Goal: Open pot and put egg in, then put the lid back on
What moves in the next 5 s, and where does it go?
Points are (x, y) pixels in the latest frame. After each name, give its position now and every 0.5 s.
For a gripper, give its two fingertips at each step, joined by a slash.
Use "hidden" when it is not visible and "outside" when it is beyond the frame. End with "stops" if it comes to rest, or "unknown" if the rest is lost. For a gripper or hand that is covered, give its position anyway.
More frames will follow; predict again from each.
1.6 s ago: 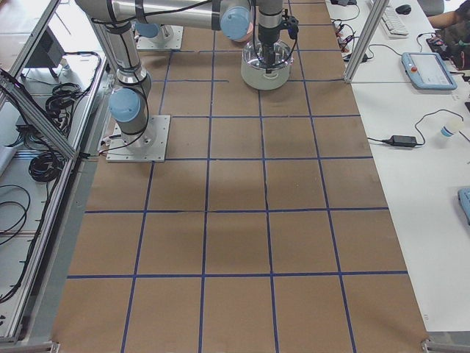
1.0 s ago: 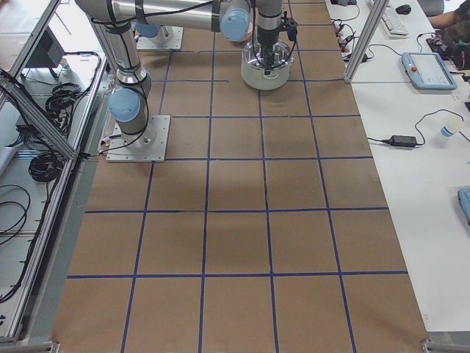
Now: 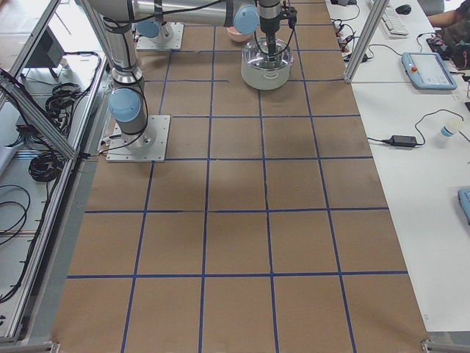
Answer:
robot's left gripper: outside/(238, 2) (238, 7)/(237, 16) (239, 16)/(239, 26) (240, 20)/(240, 29) (241, 22)/(241, 32) (241, 25)/(241, 34) (241, 25)/(241, 35) (240, 26)/(240, 35) (238, 27)/(238, 36) stops
robot's right gripper: (270, 46)/(272, 60) (275, 38)/(275, 53) (275, 37)/(275, 51) (275, 37)/(275, 51) (275, 38)/(275, 51) (273, 38)/(272, 51) (269, 38)/(267, 51) (270, 39)/(267, 51) (269, 44)/(268, 50) (271, 41)/(269, 47) (276, 39)/(275, 46)

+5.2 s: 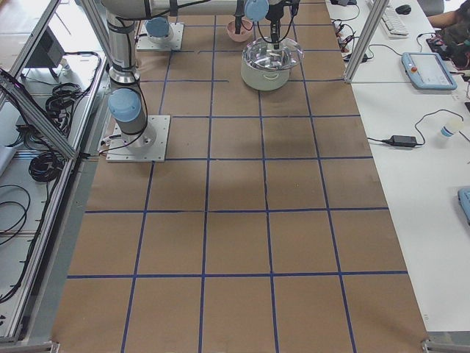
glass pot lid: (276, 54) (278, 58) (280, 63) (281, 65) (282, 66) (282, 68) (282, 70) (283, 72) (282, 73) (280, 72) (278, 71)
brown egg: (239, 32) (239, 32) (239, 32) hidden hidden hidden hidden hidden hidden hidden (268, 63)
robot's left gripper: (236, 30)/(236, 36) (237, 30)/(236, 36) (237, 30)/(237, 36) (242, 22)/(242, 28) (244, 6)/(244, 12) (250, 9)/(250, 16) (265, 27)/(266, 34) (266, 45)/(267, 52) (267, 55)/(268, 62) (268, 46)/(269, 57) (259, 16)/(260, 27)
robot's right gripper: (278, 41)/(277, 48) (281, 46)/(280, 53) (281, 50)/(281, 58) (282, 53)/(282, 61) (282, 53)/(282, 61) (283, 57)/(283, 65) (282, 58)/(283, 66) (282, 59)/(283, 67) (282, 59)/(283, 68) (280, 60)/(281, 68) (278, 58)/(279, 66)

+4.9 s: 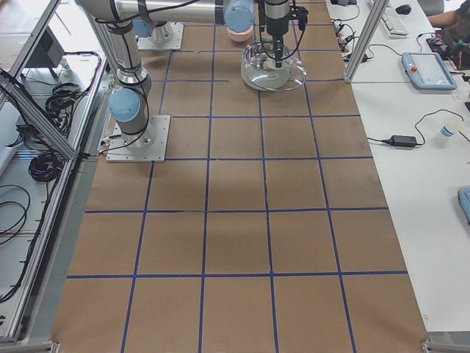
glass pot lid: (278, 72) (277, 64) (275, 55) (273, 49) (269, 48) (268, 49) (268, 51) stops
robot's left gripper: (260, 20)/(261, 30) outside/(250, 5) outside stops
robot's right gripper: (278, 58)/(279, 66) (277, 51)/(276, 58) (278, 41)/(277, 48) (276, 37)/(274, 45) (271, 38)/(269, 45) (271, 39)/(269, 46) (271, 39)/(269, 47) (269, 41)/(268, 48) (270, 40)/(268, 49) (276, 39)/(275, 49) (278, 45)/(278, 59)

